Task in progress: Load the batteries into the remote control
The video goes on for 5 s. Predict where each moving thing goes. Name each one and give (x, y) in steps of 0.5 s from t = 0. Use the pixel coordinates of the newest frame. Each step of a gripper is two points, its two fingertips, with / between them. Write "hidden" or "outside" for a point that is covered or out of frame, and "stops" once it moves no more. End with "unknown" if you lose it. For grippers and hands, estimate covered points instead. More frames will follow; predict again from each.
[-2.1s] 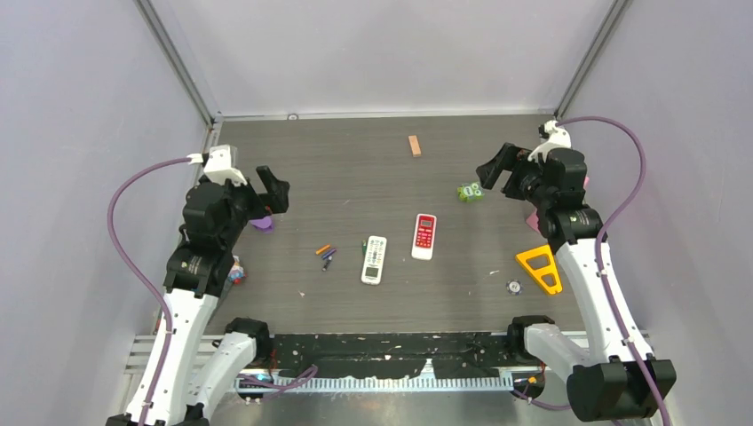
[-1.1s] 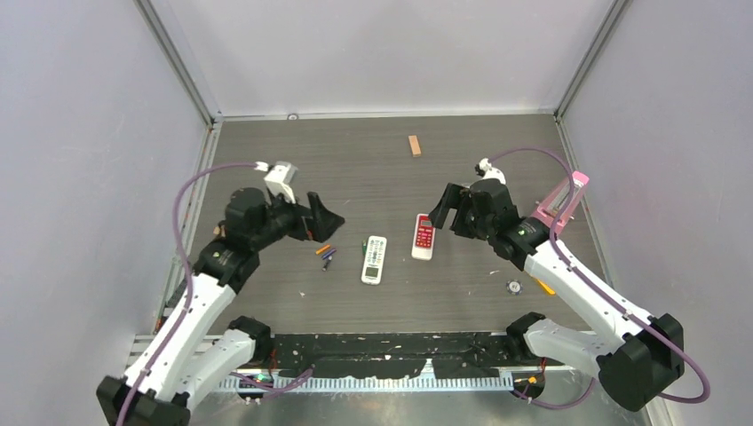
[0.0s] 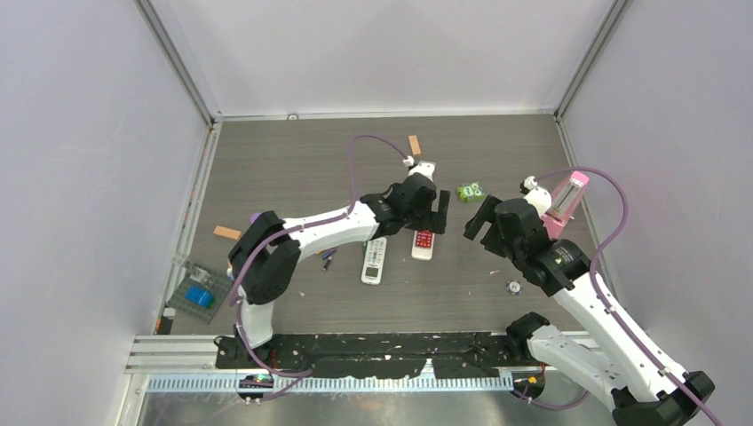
red and white remote control: (424, 237) (424, 237) (427, 237) (428, 237) (419, 223) (408, 193) (423, 178) (425, 170) (420, 173) (410, 190) (402, 198)
white battery cover: hidden hidden hidden hidden hidden hidden (424, 191) (421, 190) (417, 192) (408, 208) (402, 215)
robot's left gripper: (414, 217)/(445, 223) (416, 235)/(443, 242) (419, 234)/(441, 240) (420, 230)/(441, 238) (408, 230)/(426, 236) (403, 187)/(418, 189) (425, 187)/(432, 182) (424, 180)/(427, 175) (414, 181)/(423, 178) (403, 177)/(421, 176) (398, 198)/(412, 195)
robot's right gripper: (469, 226)/(499, 240) (476, 225)/(506, 241) (477, 226)/(507, 242) (476, 227)/(506, 243) (465, 225)/(495, 238) (420, 222)/(442, 221) (402, 208)/(413, 204) (401, 204)/(406, 202) (398, 208)/(406, 206) (397, 226)/(413, 217) (394, 234)/(411, 221)

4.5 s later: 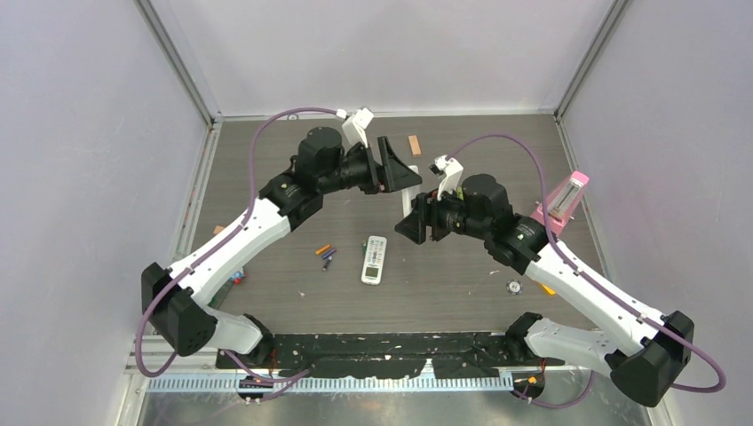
red and white remote control: (409, 192) (401, 198) (396, 203) (395, 205) (389, 202) (382, 199) (379, 195) (379, 195) (379, 197) (377, 201) (374, 195)
robot's left gripper: (403, 180)/(420, 178) (398, 198)/(412, 196) (397, 204)/(408, 201) (401, 205)/(405, 204) (391, 201)/(395, 200) (382, 194)/(384, 192) (379, 186)/(380, 184) (378, 188)/(378, 185) (376, 187)/(376, 184) (373, 192)/(373, 189) (366, 182)/(365, 179)
robot's right gripper: (397, 227)/(413, 218) (394, 235)/(411, 222) (398, 236)/(415, 221) (398, 237)/(415, 221) (393, 226)/(420, 212) (391, 213)/(410, 215) (392, 202)/(399, 207) (388, 206)/(391, 210) (389, 207)/(390, 208) (388, 212)/(389, 213) (390, 203)/(392, 207)

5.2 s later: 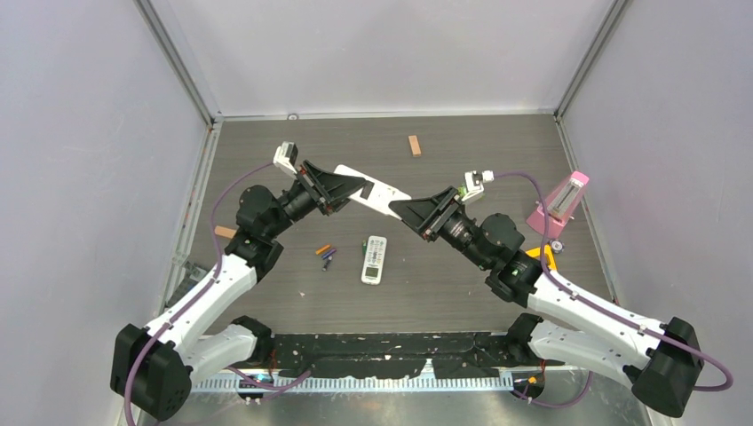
red and white remote control: (373, 192) (372, 194) (344, 203) (331, 213) (322, 215) (309, 216) (307, 217) (305, 218) (301, 217) (296, 217) (309, 228)
white remote control with display: (374, 259) (374, 259) (374, 259) (374, 259) (374, 259) (374, 259) (379, 257) (385, 254) (389, 249) (393, 244) (393, 244)
white battery cover: (397, 205) (397, 207) (408, 216) (417, 241) (421, 250) stops
robot's left gripper: (365, 182)/(364, 179) (362, 184)/(363, 182) (342, 194)/(346, 193) (328, 207)/(333, 206) (322, 210)/(327, 209) (305, 210)/(311, 209) (304, 210)/(309, 209) (305, 212)/(310, 211) (300, 214)/(306, 213) (293, 209)/(299, 209) (322, 223)/(327, 226)
robot's right gripper: (391, 202)/(395, 207) (393, 207)/(395, 209) (402, 213)/(404, 214) (415, 246)/(418, 246) (417, 242)/(438, 244) (365, 248)/(398, 244) (366, 261)/(394, 256) (381, 246)/(401, 244) (374, 240)/(404, 235) (350, 244)/(377, 235) (336, 255)/(349, 231)

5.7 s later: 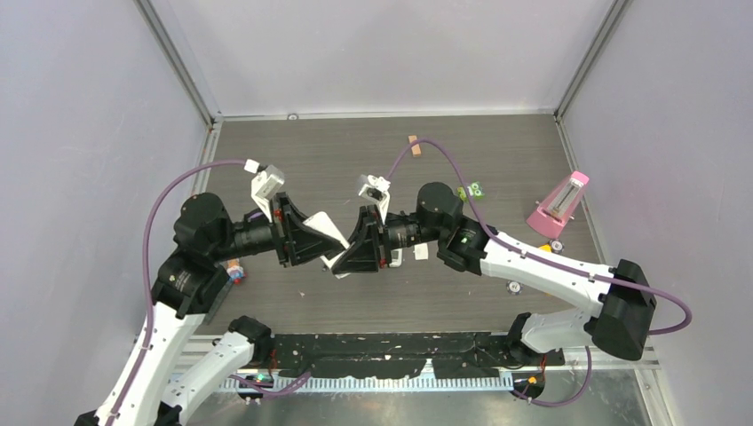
red and white remote control: (329, 244) (327, 225) (316, 214) (289, 215) (285, 216) (281, 217) (282, 217) (284, 215) (286, 213) stops
robot's left gripper: (339, 235)/(342, 241) (346, 215)/(348, 219) (331, 207)/(335, 209) (299, 209)/(305, 210) (292, 210)/(298, 211) (292, 209)/(298, 210) (292, 209)/(298, 210) (294, 208)/(300, 209) (296, 205)/(302, 205) (303, 212)/(309, 213) (300, 213)/(306, 213)
robot's right gripper: (333, 267)/(333, 262) (324, 245)/(324, 242) (325, 245)/(330, 230) (339, 238)/(355, 231) (358, 249)/(373, 246) (362, 252)/(371, 250) (367, 250)/(370, 249) (370, 255)/(373, 257) (359, 251)/(382, 264) (358, 244)/(380, 228) (377, 267)/(377, 239)

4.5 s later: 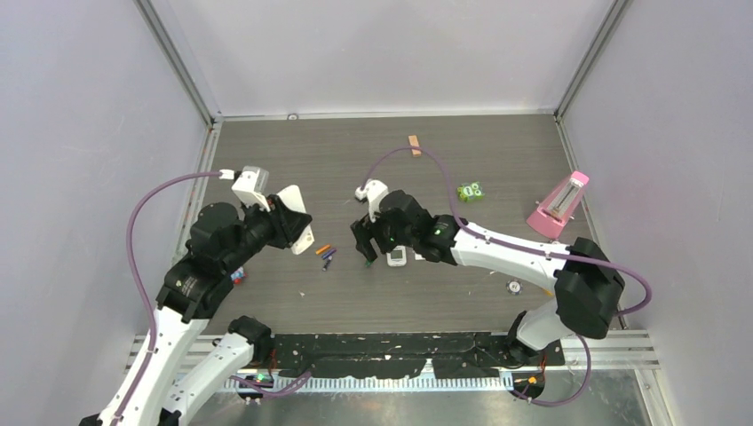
red and white remote control: (295, 219) (290, 215) (281, 212) (277, 211) (274, 211) (272, 212) (274, 213) (282, 217) (306, 231) (329, 239) (332, 242)
robot's left gripper: (304, 214)/(310, 215) (297, 213)/(303, 212) (283, 208)/(289, 206) (286, 210)/(291, 208) (280, 208)/(285, 206) (277, 209)/(282, 207) (279, 212)/(284, 209) (281, 213)/(286, 211) (314, 229)/(317, 227) (341, 239)/(344, 238) (345, 243)/(347, 242)
robot's right gripper: (359, 248)/(379, 229) (376, 266)/(376, 239) (371, 265)/(366, 243) (370, 264)/(366, 251) (361, 262)/(356, 246) (367, 261)/(363, 251) (365, 263)/(361, 254) (361, 262)/(361, 260) (349, 239)/(349, 237) (352, 257)/(353, 255) (335, 277)/(335, 274)

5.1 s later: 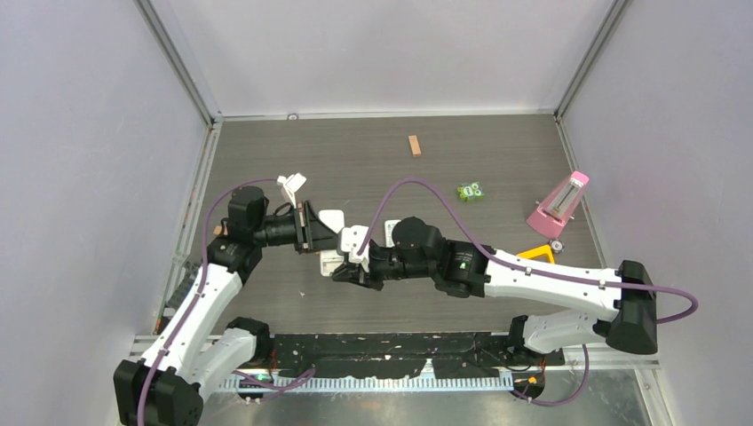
robot's right gripper: (334, 276)/(334, 273) (322, 273)/(322, 270) (319, 275)/(319, 272) (321, 277)/(321, 274) (323, 278)/(322, 274) (325, 276)/(325, 271) (327, 281)/(327, 270) (326, 292)/(329, 264) (332, 278)/(349, 244) (327, 274)/(351, 263) (325, 262)/(345, 261)

